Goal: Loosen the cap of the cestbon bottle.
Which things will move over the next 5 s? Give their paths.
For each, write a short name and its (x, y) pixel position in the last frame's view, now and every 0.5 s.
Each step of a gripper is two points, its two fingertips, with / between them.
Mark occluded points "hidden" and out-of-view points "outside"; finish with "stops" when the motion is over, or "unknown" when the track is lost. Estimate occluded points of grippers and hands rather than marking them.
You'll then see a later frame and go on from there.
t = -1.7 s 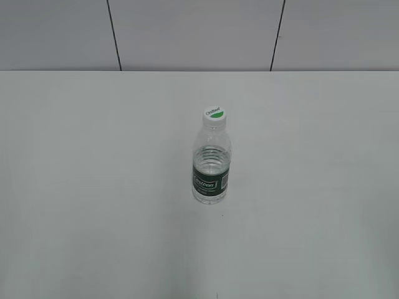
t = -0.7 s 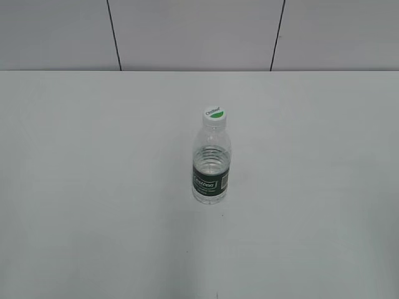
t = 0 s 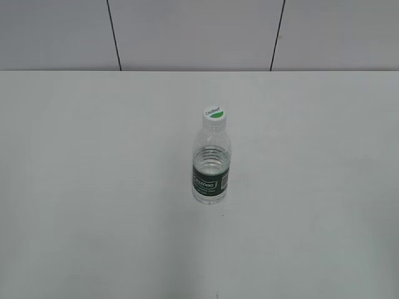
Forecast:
left gripper: outside outside outside outside outside (6, 102)/(49, 116) (52, 114)/(84, 131) (99, 130)/(115, 153) (141, 137)/(152, 168) (182, 143)/(190, 180) (203, 145)/(212, 184)

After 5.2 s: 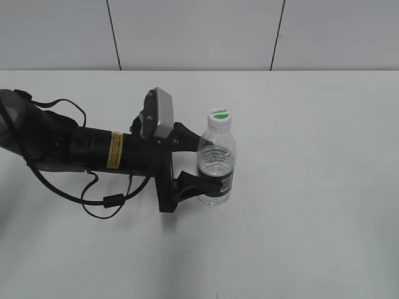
left gripper: (210, 146)/(222, 186) (215, 144)/(228, 179) (216, 148)/(227, 181) (218, 152)/(227, 182) stops
right gripper: outside outside outside outside outside outside outside (213, 98)/(244, 92) (206, 115)/(237, 105) (201, 121)/(236, 111) (204, 123)/(239, 113)

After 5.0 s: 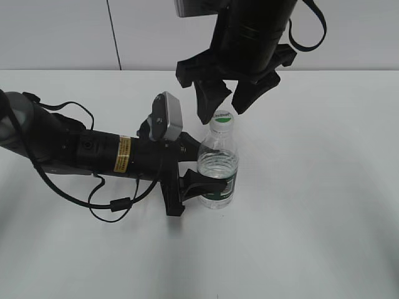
white and green bottle cap: (221, 121) (221, 121) (221, 121) (221, 120) (221, 118) (222, 115) (223, 112) (223, 109) (222, 91) (230, 87) (279, 76)
right gripper: (204, 123)/(239, 113) (209, 134)/(243, 124) (211, 134)/(239, 126) (219, 132)/(233, 120) (228, 128)/(226, 111) (232, 125)/(221, 105) (234, 121)/(218, 101) (236, 118)/(215, 96) (228, 106)/(220, 80) (224, 99)/(241, 87) (268, 85)/(294, 81)

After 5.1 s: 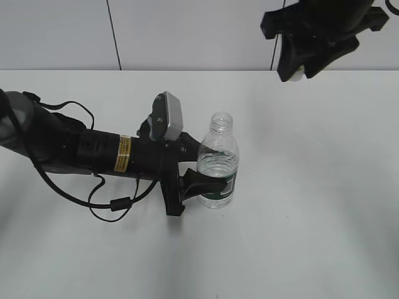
white and green bottle cap: (294, 72) (305, 127) (313, 174) (309, 185) stops
clear water bottle with green label: (218, 164) (218, 162) (217, 160) (216, 160) (212, 159) stops
left gripper: (220, 154)/(228, 184) (219, 151)/(227, 181) (218, 149)/(227, 179) (216, 149)/(226, 179) (201, 144)/(214, 177) (162, 126)/(175, 159) (107, 109)/(117, 126) (74, 95)/(77, 112) (49, 80)/(44, 105) (33, 80)/(25, 115) (18, 118)/(17, 133)
right gripper: (283, 80)/(309, 77) (295, 135)/(319, 131) (303, 182)/(327, 179) (298, 192)/(324, 190) (293, 192)/(331, 190) (293, 182)/(333, 181) (305, 141)/(327, 142) (332, 98)/(343, 93) (361, 57)/(367, 45) outside outside

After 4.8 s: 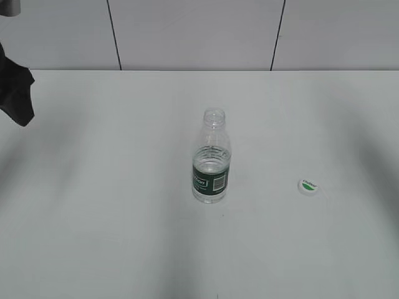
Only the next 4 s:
left gripper: (30, 108)/(27, 124) (1, 133)/(3, 146) outside outside outside outside outside outside outside

